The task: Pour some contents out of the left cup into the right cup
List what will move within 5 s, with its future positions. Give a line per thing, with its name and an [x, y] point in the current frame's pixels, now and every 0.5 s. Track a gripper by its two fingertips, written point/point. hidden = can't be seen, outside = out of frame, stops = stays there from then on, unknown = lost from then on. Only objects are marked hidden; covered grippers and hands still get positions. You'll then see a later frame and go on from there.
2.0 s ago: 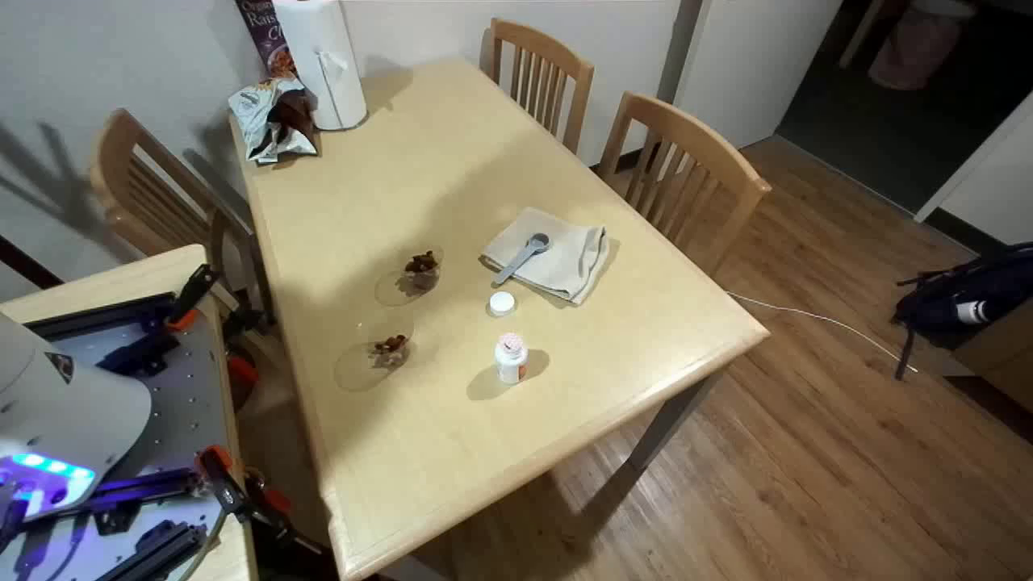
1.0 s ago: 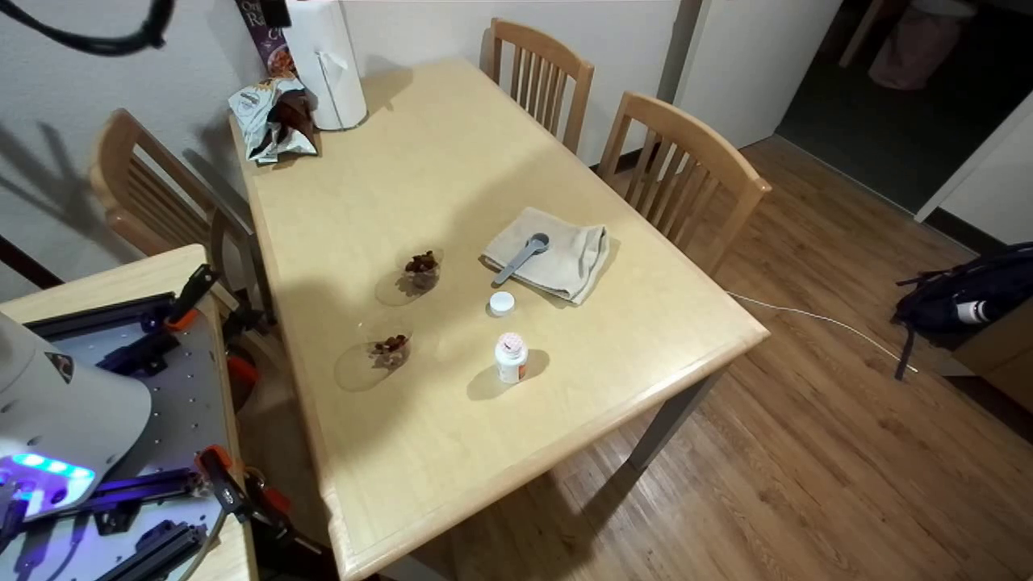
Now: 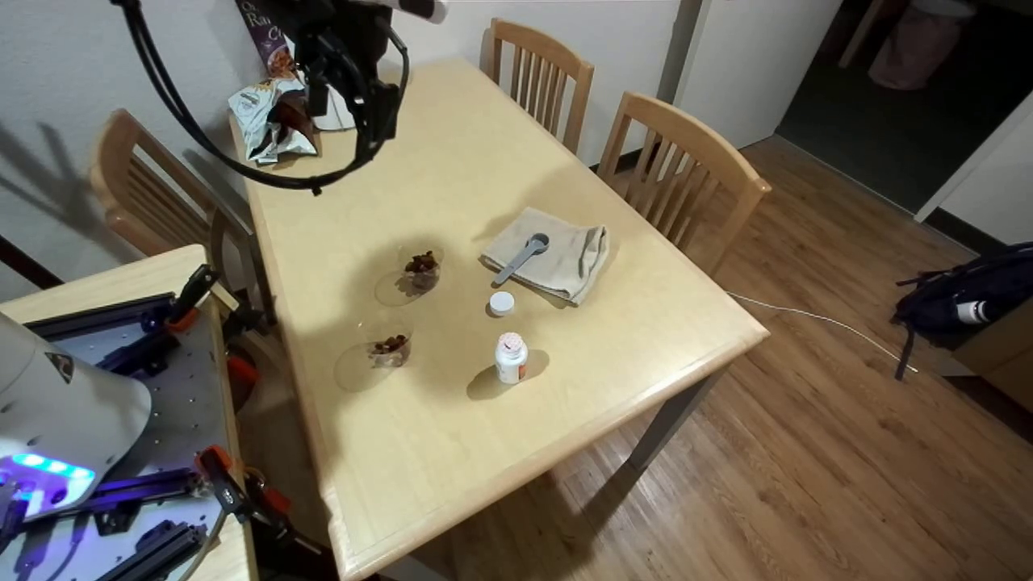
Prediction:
gripper: [362, 160]/[320, 119] [378, 182]/[329, 151] [403, 203]/[351, 191] [410, 203]/[358, 195] [434, 197]/[385, 190] [436, 221]/[390, 204] [439, 234]/[395, 218] [450, 232]/[403, 225] [450, 230]/[403, 228] [441, 233]/[393, 233] [444, 233]/[396, 234]

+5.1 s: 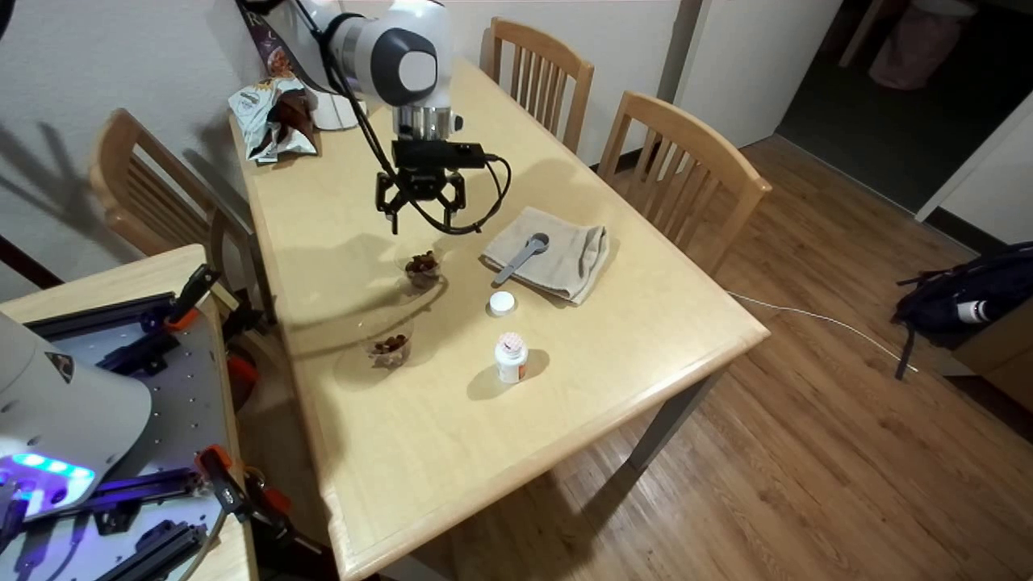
clear plastic cup of trail mix: [420, 268] [421, 272] [423, 281] [423, 281] [423, 281] [423, 281] [423, 281] [423, 281] [427, 279] [433, 270] [439, 257]
gripper: [445, 231]/[397, 234] [455, 225]/[416, 238] [452, 227]/[416, 242] [461, 231]/[425, 247] [469, 223]/[432, 239] [467, 238]/[428, 253] [458, 243]/[419, 256] [456, 250]/[423, 264] [447, 262]/[432, 269] [444, 270]/[444, 270] [452, 256]/[451, 257]

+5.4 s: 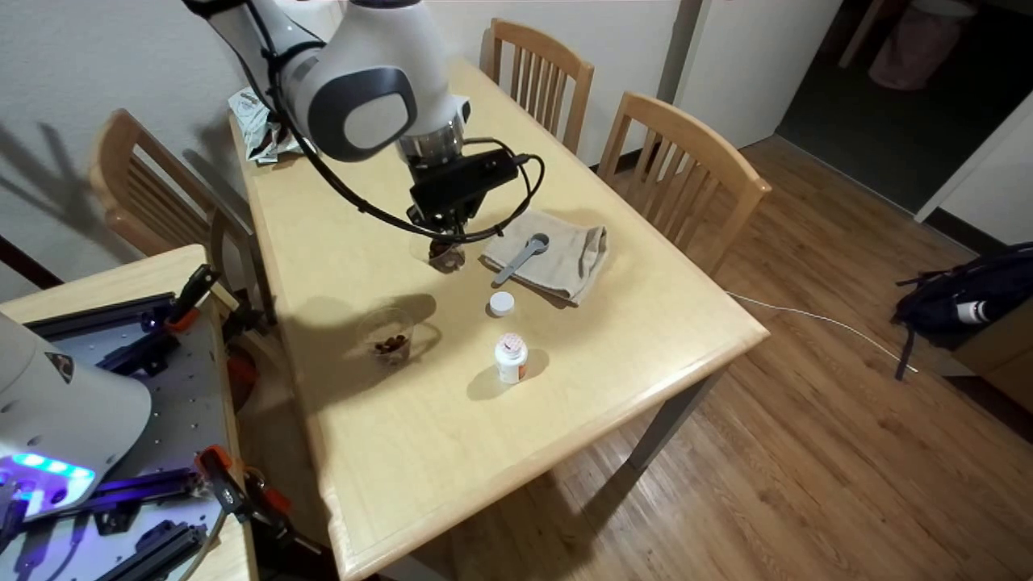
clear plastic cup of trail mix: [444, 247] [428, 256] [412, 265] [399, 273] [407, 268] [421, 268] [429, 284] [436, 288] [455, 275] [474, 262] [492, 249]
gripper: [460, 239]/[458, 240] [453, 249]/[451, 250] [421, 266]/[419, 266] [420, 266]/[418, 267] [422, 265]/[420, 265] [441, 253]/[439, 253] [449, 282]/[448, 283] [453, 283]/[452, 285] [481, 264]/[479, 266] [488, 251]/[486, 253] [510, 230]/[509, 231]

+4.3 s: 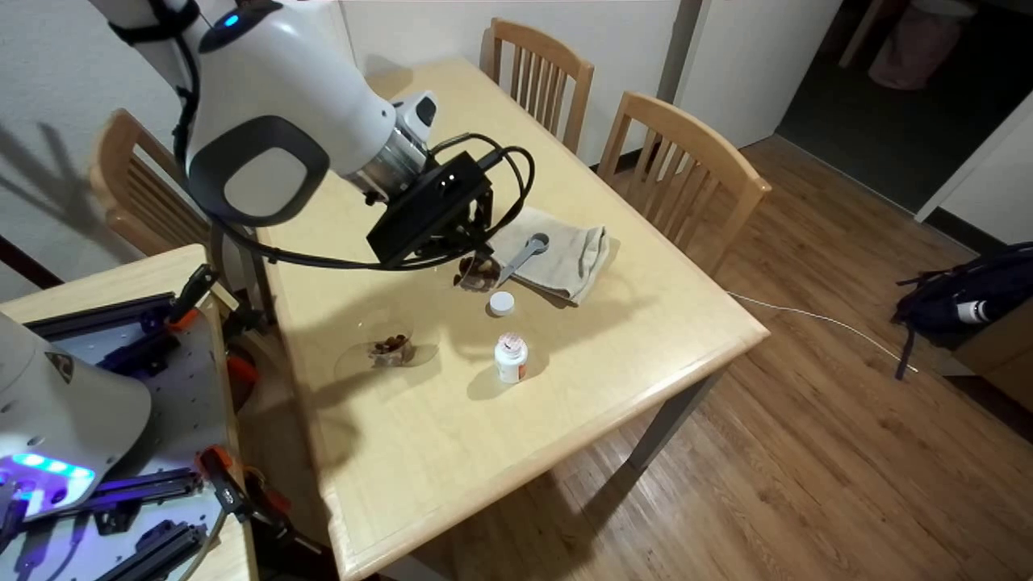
clear plastic cup of trail mix: [468, 266] [486, 253] [496, 246] [500, 243] [504, 237] [496, 237] [487, 244] [479, 255] [467, 261] stops
gripper: [487, 251]/[486, 252] [499, 242]/[497, 244] [517, 223]/[516, 225] [517, 224]/[515, 225] [525, 212]/[523, 214] [512, 220]/[510, 222] [509, 218]/[507, 219] [501, 239]/[499, 241] [489, 239]/[486, 241] stops

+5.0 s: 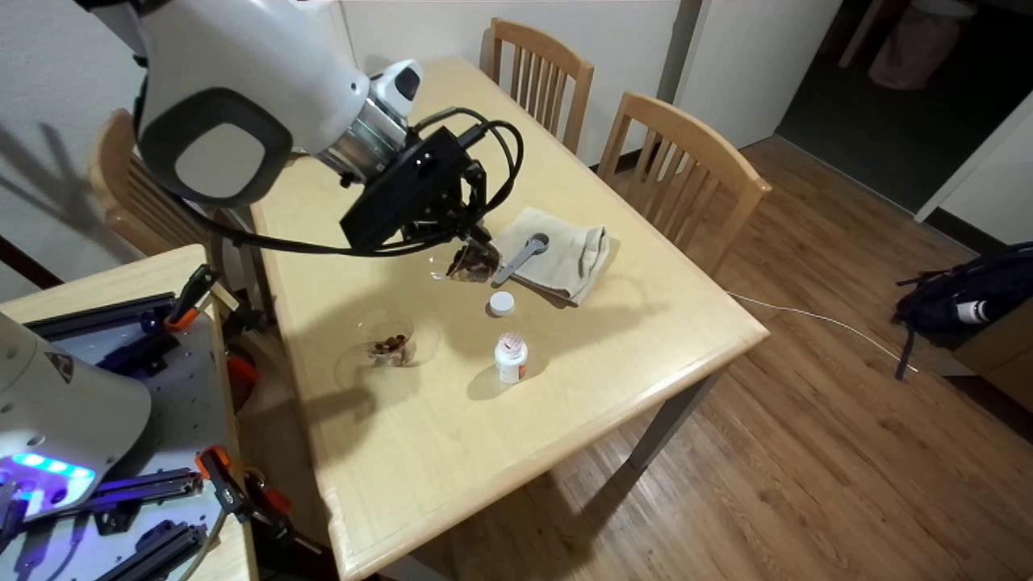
clear plastic cup of trail mix: [465, 257] [465, 266] [494, 255] [498, 240] [495, 216] [491, 190] [486, 175] [478, 176] [473, 179] stops
gripper: [485, 238]/[483, 239] [484, 246]/[482, 248] [513, 229]/[511, 232] [518, 209]/[516, 211] [517, 208]/[515, 210] [512, 169]/[511, 171] [500, 142]/[499, 145] [494, 141]/[493, 143] [484, 160]/[482, 162] stops

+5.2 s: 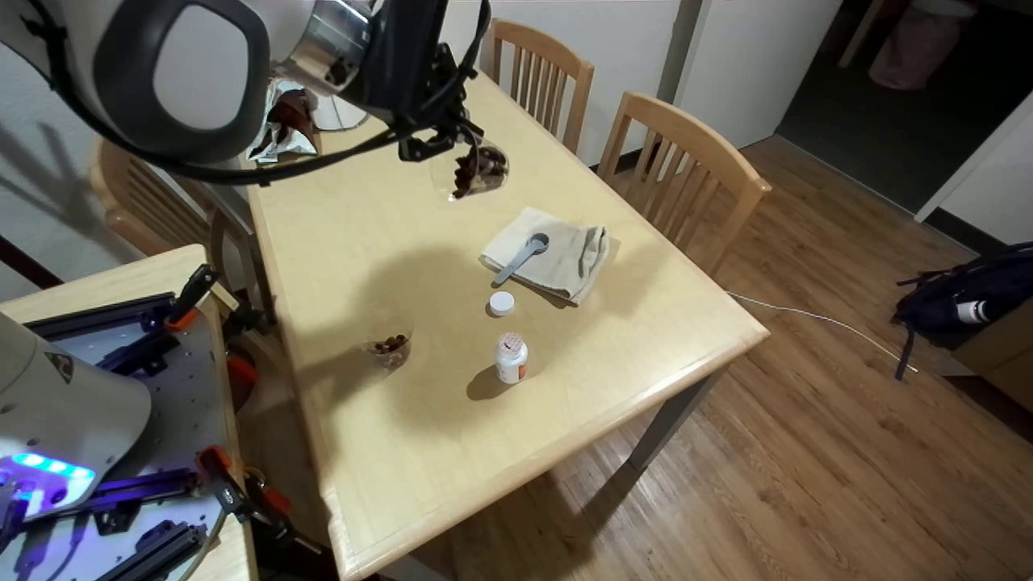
clear plastic cup of trail mix: [470, 169] [470, 71] [476, 29] [472, 30] [458, 27] [462, 12] [455, 2] [444, 0] [450, 0] [446, 25] [392, 92]
gripper: [476, 140]/[475, 143] [472, 32]/[471, 35] outside outside outside outside outside outside outside outside [397, 63]/[396, 66]

